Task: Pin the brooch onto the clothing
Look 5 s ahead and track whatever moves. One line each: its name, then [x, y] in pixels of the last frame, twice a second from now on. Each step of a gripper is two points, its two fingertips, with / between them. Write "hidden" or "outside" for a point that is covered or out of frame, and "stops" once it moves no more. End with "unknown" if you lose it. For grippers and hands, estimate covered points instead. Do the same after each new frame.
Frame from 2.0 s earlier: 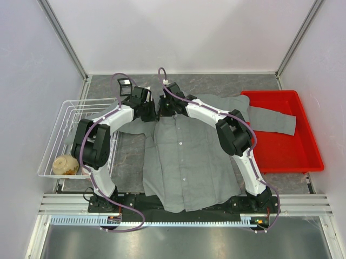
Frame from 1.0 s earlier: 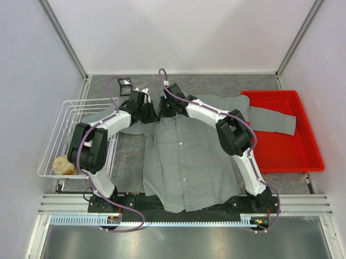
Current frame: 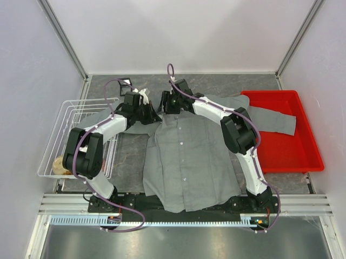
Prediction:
gold brooch: [160, 117] [159, 116] [160, 116] [161, 115] [162, 115] [161, 116] [163, 117] [166, 116] stops
robot's right gripper: [158, 112]/[166, 113] [164, 109]/[174, 109] [172, 115]/[178, 116] [175, 121]/[181, 121] [174, 121]/[180, 120] [173, 116]/[178, 110] [180, 114]/[185, 98] [175, 115]/[175, 104] [169, 114]/[169, 109] [169, 116]/[169, 113] [169, 114]/[169, 114]

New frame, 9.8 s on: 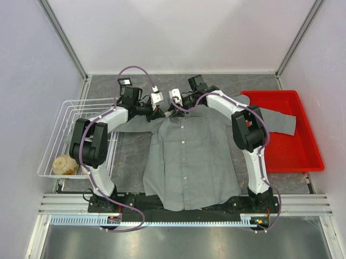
robot's right gripper: [169, 117]/[168, 112] [168, 117]/[168, 114] [167, 116]/[167, 115] [166, 115]/[166, 115] [165, 113]/[165, 112] [165, 112]/[165, 111] [164, 112]/[165, 111] [165, 111]/[165, 109] [172, 108]/[173, 98] [187, 101]/[194, 92] [198, 106]/[206, 99]

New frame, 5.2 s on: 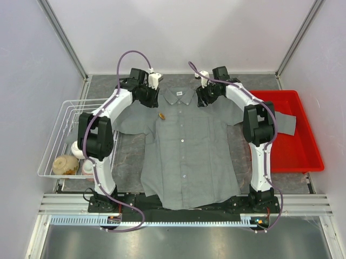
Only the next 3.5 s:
grey button-up shirt: [187, 142] [187, 142] [187, 141] [187, 141] [187, 141] [188, 135] stops
robot's left gripper: [157, 106]/[158, 106] [150, 115]/[150, 115] [147, 115]/[150, 116] [152, 123]/[155, 125] [147, 128]/[151, 130] [148, 122]/[151, 125] [146, 108]/[151, 111] [130, 85]/[144, 88]
robot's right gripper: [198, 106]/[204, 102] [206, 109]/[210, 107] [208, 108]/[213, 105] [204, 112]/[210, 108] [208, 120]/[213, 116] [210, 114]/[216, 110] [207, 109]/[215, 103] [214, 97]/[226, 92]

